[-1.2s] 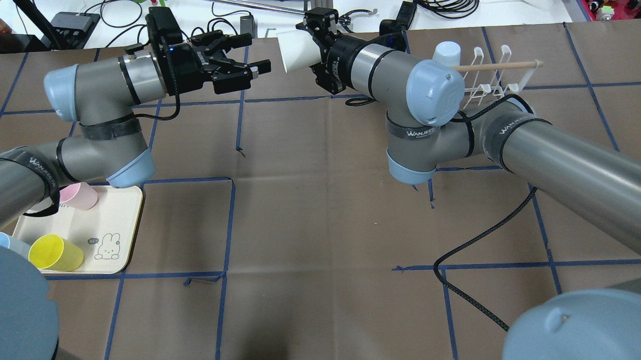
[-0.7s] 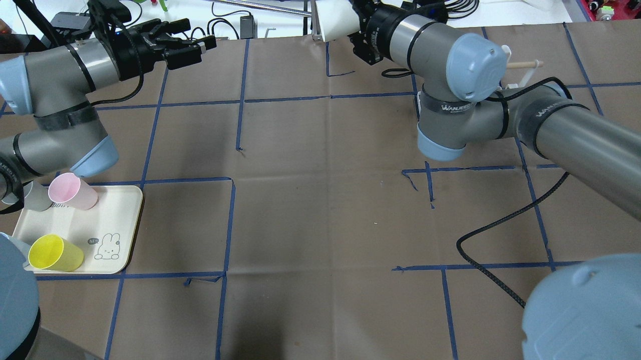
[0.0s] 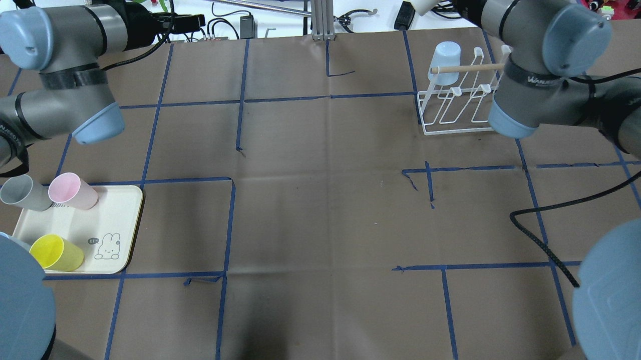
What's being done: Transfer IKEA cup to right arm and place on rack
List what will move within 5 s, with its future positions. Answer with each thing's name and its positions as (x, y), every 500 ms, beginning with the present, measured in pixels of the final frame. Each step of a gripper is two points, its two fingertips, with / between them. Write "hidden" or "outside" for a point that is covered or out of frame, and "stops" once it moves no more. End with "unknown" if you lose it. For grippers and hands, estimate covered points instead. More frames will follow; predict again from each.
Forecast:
white cup: (426, 1) (497, 4) (517, 12) (516, 22) (513, 27) (506, 44) (500, 58) (496, 64) (496, 64) (496, 64) hidden
robot's left gripper: (171, 26)/(205, 26) (170, 69)/(209, 65) (142, 102)/(189, 98) (143, 112)/(193, 110) (147, 112)/(196, 110) (152, 114)/(200, 111) stops
robot's right gripper: outside outside outside (504, 5)/outside (494, 22)/(518, 17) (493, 29)/(516, 25) (491, 33)/(520, 27) (497, 27)/(530, 24) (505, 32)/(545, 29) (450, 64)/(495, 59) (419, 114)/(470, 111)

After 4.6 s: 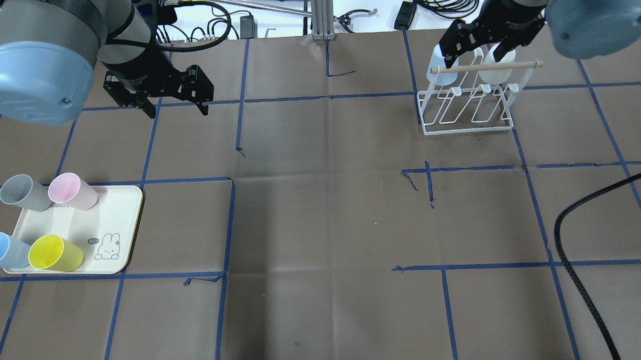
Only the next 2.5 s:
robot's right gripper: (436, 78)/(481, 73) (421, 124)/(473, 121) (432, 147)/(488, 143) (434, 143)/(490, 139) stops

